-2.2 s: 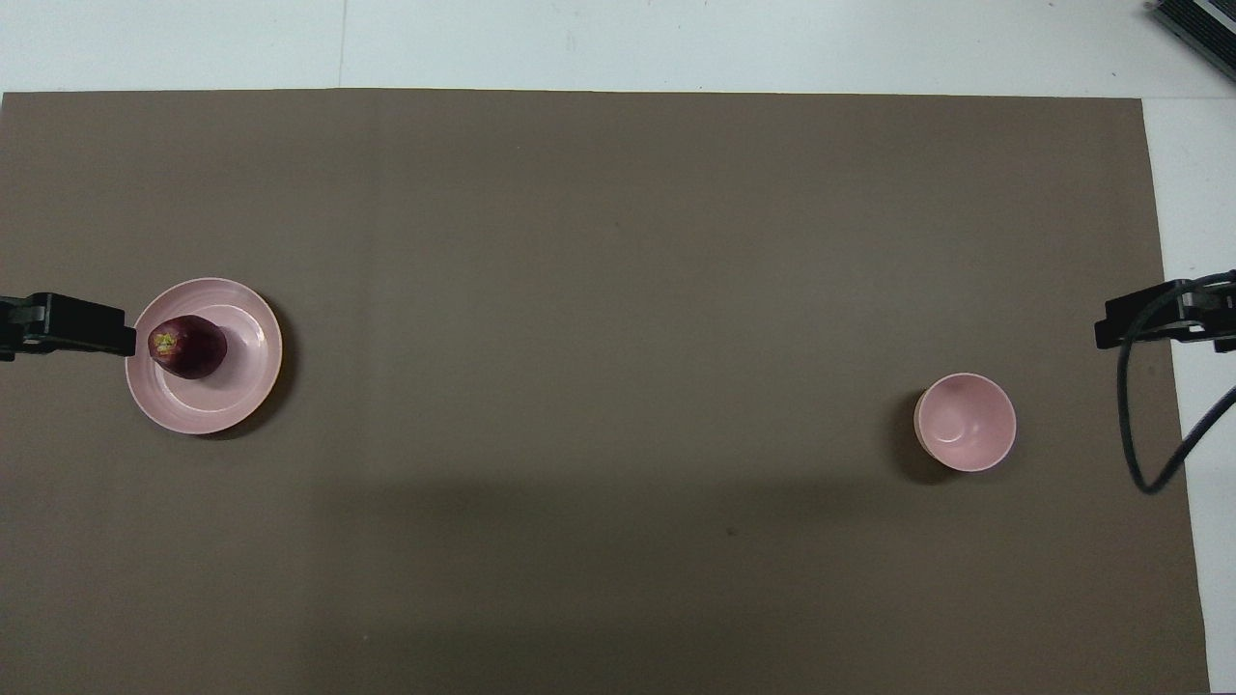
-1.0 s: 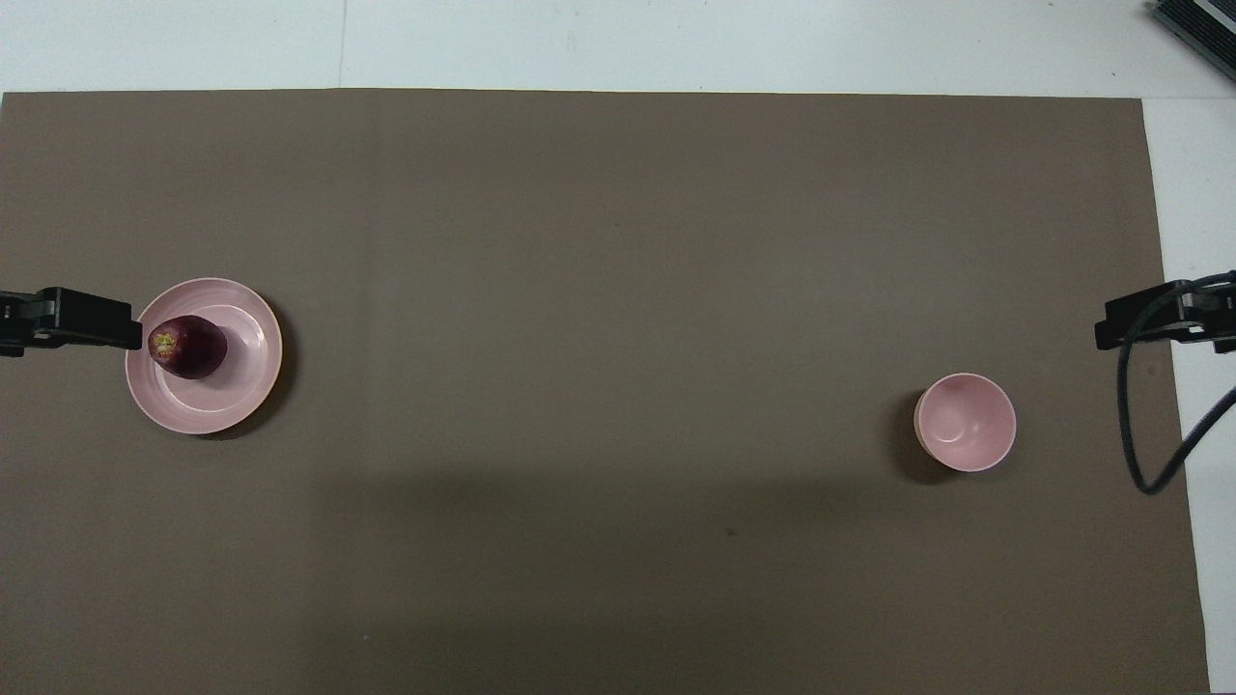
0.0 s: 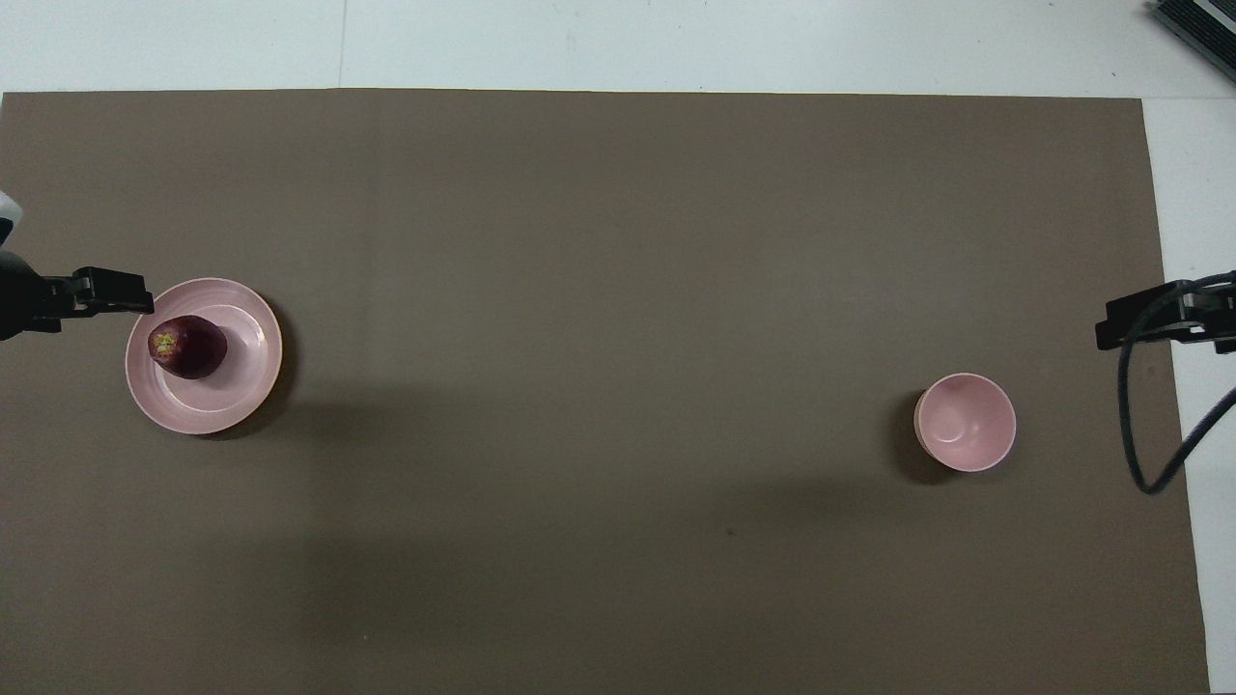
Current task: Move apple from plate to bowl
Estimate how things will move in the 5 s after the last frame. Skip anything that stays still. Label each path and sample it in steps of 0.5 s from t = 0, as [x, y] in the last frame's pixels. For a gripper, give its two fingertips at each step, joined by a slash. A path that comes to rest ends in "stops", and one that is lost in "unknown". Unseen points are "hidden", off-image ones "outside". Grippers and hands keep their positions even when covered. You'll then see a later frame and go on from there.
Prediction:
dark red apple: [187, 346] [187, 346] [187, 346] [189, 346] [192, 346] [190, 331] [196, 293] [233, 281] [246, 266] [316, 278] [374, 296]
robot's left gripper: [143, 303]/[56, 321] [195, 314]/[121, 332] [213, 327]/[144, 345] [221, 338]/[160, 355] [219, 338]/[169, 352] [216, 316]/[164, 329] [218, 282]/[171, 300] [256, 263]/[229, 289] [272, 238]/[262, 270] [322, 254]/[323, 285] [402, 292]/[397, 317]
robot's right gripper: [1216, 340]/[1106, 337] [1215, 341]/[1104, 338] [1214, 343]/[1103, 339] [1214, 343]/[1103, 339] [1211, 343]/[1100, 339] [1195, 343]/[1087, 340] [1107, 365]/[1015, 343] [998, 384]/[919, 344] [880, 379]/[813, 315] [783, 385]/[728, 297] [701, 383]/[669, 275]

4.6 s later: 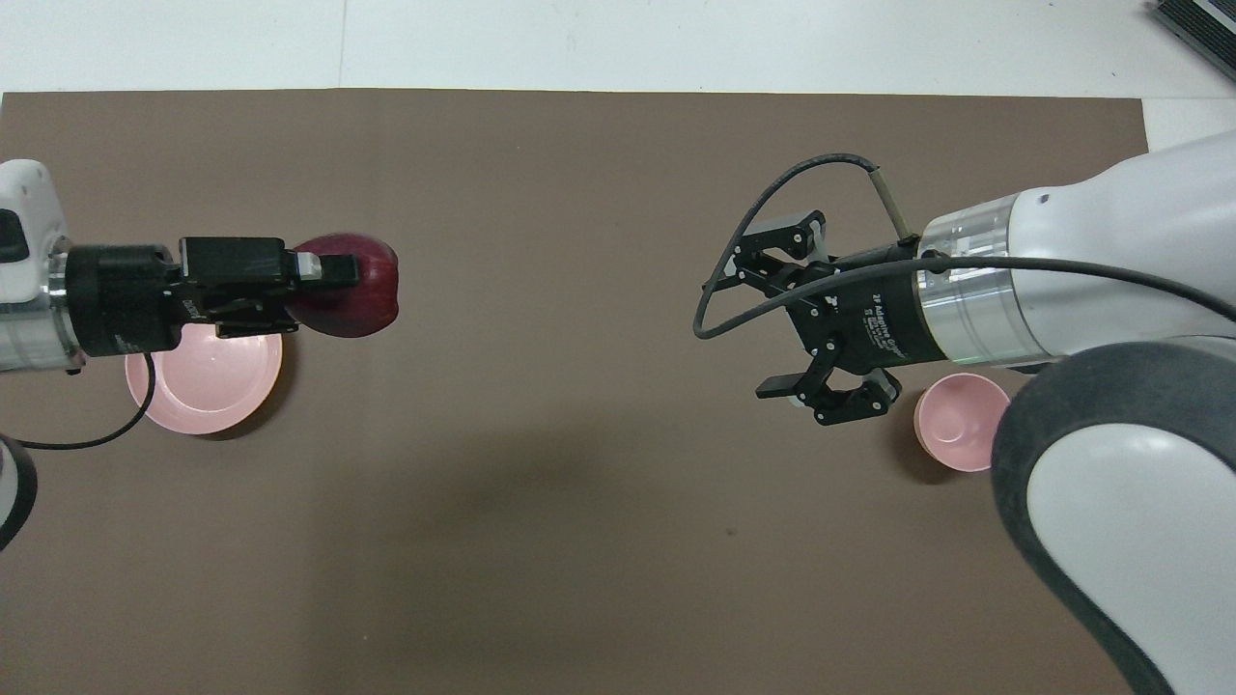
dark red apple: [344, 284] [387, 301] [438, 319] [477, 336] [487, 350] [490, 358] [484, 357] [488, 352] [543, 335] [656, 325] [771, 315]
robot's left gripper: [352, 268]/[350, 296] [414, 296]/[408, 321] [481, 314]/[469, 333] [496, 331]/[481, 348] [507, 350]/[491, 365] [502, 349]/[486, 363] [499, 348]/[484, 362] [483, 346]/[460, 371] [430, 338]/[377, 369] [339, 352]/[259, 373] [230, 381]/[136, 390]
robot's right gripper: [760, 384]/[711, 289] [676, 387]/[651, 275] [596, 405]/[583, 293] [549, 420]/[535, 312] [525, 419]/[517, 307] [507, 407]/[501, 314] [504, 406]/[498, 314] [502, 401]/[496, 310] [575, 366]/[546, 287] [665, 354]/[617, 293] [833, 320]/[767, 281]

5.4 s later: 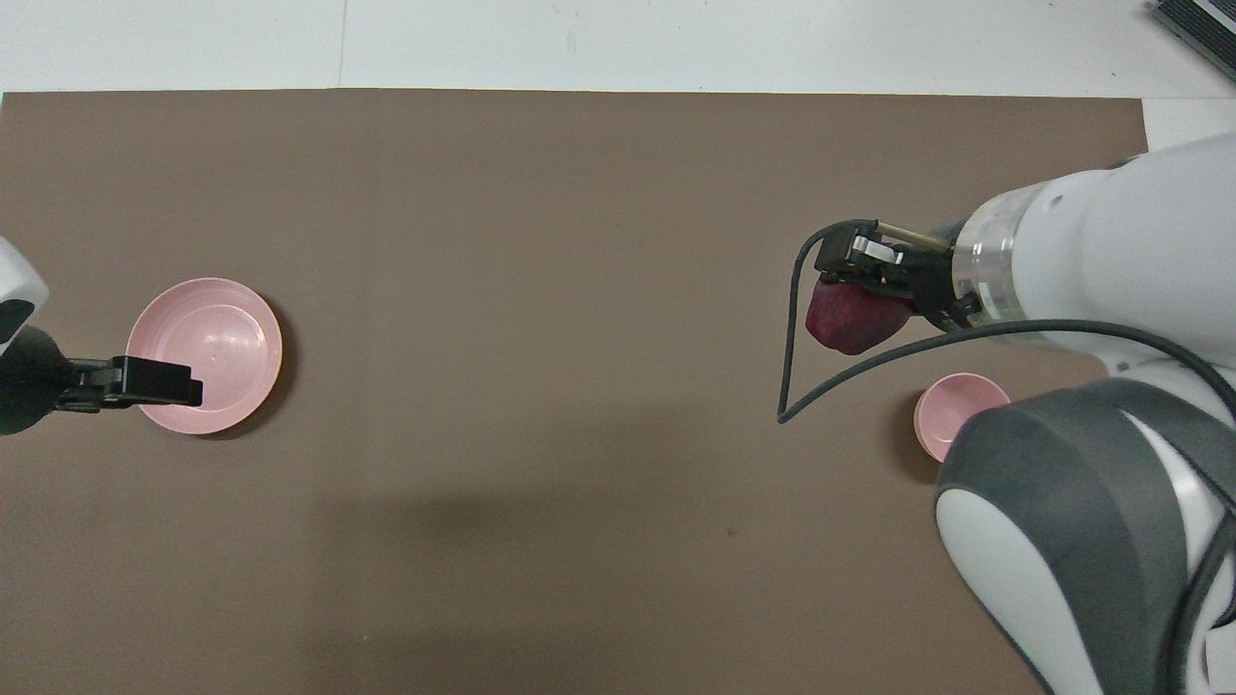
dark red apple: [859, 305] [962, 295] [1014, 309] [1000, 373] [973, 402] [964, 410] stops
robot's left gripper: [178, 392]/[79, 399] [96, 368]/outside [85, 347]/outside stops
robot's right gripper: [936, 291]/[859, 267] [1019, 286]/[937, 270] [1066, 323]/[991, 306] [1040, 369]/[975, 352] [1009, 401]/[952, 384] [1008, 404]/[942, 382] [1057, 384]/[974, 362] [1122, 347]/[1027, 329] [1187, 347]/[1079, 336] stops

